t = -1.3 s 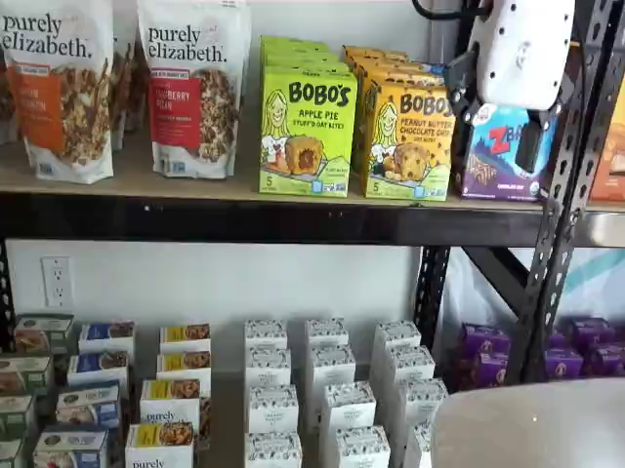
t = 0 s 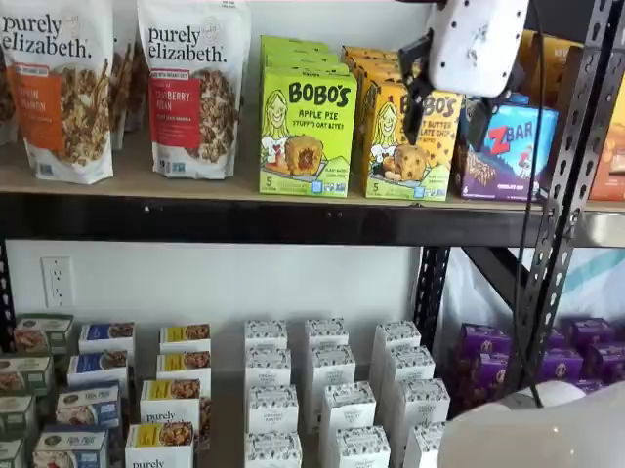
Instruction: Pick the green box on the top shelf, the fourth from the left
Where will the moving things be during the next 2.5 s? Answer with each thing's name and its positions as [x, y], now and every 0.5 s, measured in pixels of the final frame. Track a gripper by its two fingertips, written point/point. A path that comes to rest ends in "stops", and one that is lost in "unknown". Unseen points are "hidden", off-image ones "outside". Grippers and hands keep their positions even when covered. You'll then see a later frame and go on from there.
white gripper with black fingers: [411, 144]/[476, 151] [377, 130]/[441, 136] [343, 114]/[407, 120] [313, 95]/[378, 102] [304, 87]/[369, 95] [297, 91]/[361, 97]

